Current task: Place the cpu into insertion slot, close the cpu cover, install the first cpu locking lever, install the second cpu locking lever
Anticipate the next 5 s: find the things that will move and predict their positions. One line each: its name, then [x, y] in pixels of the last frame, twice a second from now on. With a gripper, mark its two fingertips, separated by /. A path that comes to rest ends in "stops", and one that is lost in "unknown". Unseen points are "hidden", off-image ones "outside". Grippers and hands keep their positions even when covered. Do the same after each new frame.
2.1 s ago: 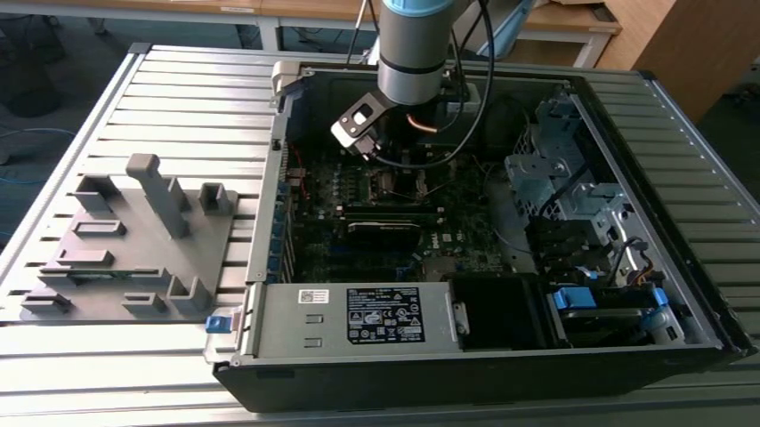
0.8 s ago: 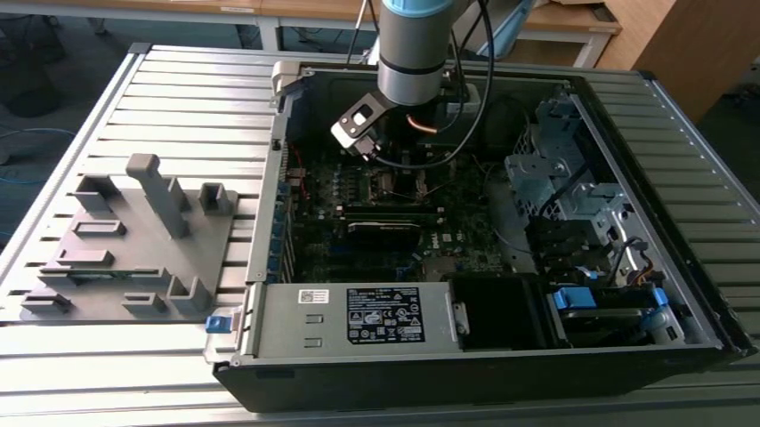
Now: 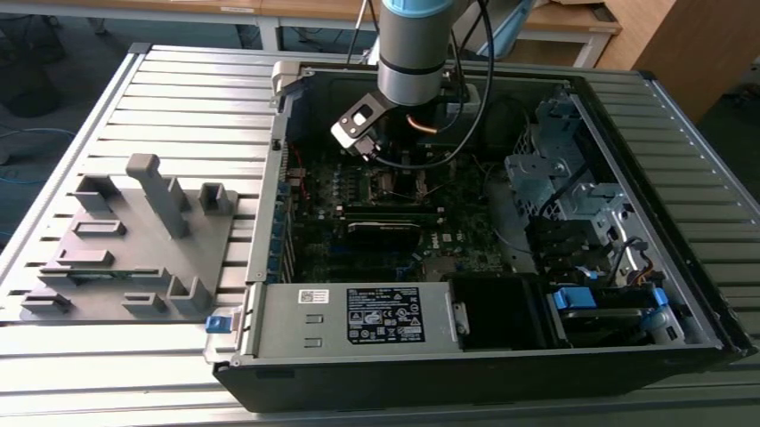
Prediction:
gripper: [400, 196]/[398, 175] [400, 196]/[398, 175] [401, 197]/[398, 173] [401, 197]/[398, 172] [401, 193]/[398, 168] [401, 192]/[399, 167] [401, 192]/[399, 168] [401, 187]/[399, 174] [400, 183]/[400, 179] stops

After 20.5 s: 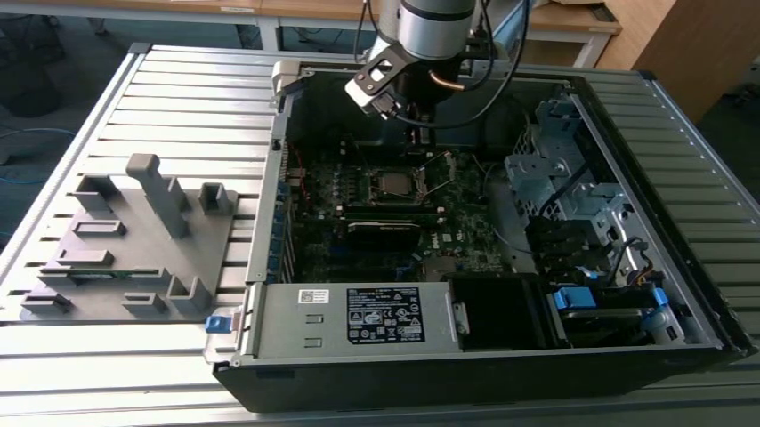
gripper: [413, 161]/[413, 160] [416, 161]/[415, 160] [416, 160]/[416, 160] [416, 159]/[416, 158] [416, 158]/[416, 158] [416, 158]/[416, 158] [419, 158]/[419, 158] [424, 158]/[424, 158] [429, 158]/[429, 158] [435, 158]/[435, 158] [440, 158]/[440, 158]

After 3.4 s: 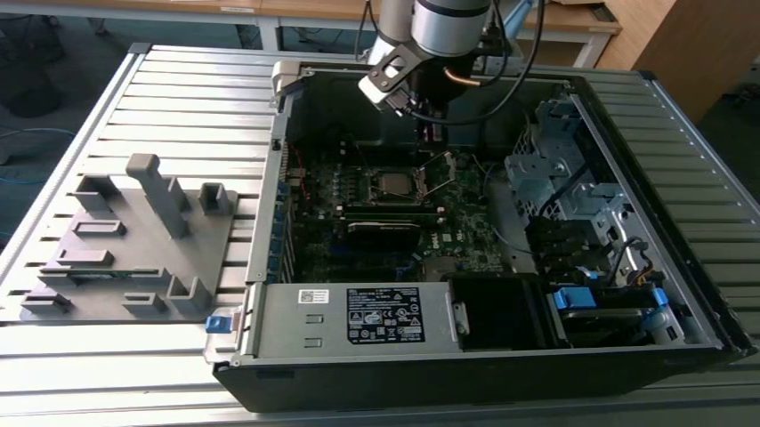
gripper: [423, 158]/[423, 158] [428, 158]/[428, 158] [434, 158]/[434, 158] [439, 158]/[439, 158] [442, 158]/[442, 158] [442, 158]/[442, 158] [443, 158]/[443, 157] [447, 158]/[447, 157] [451, 158]/[451, 157] [455, 158]/[455, 157] [461, 158]/[461, 157]

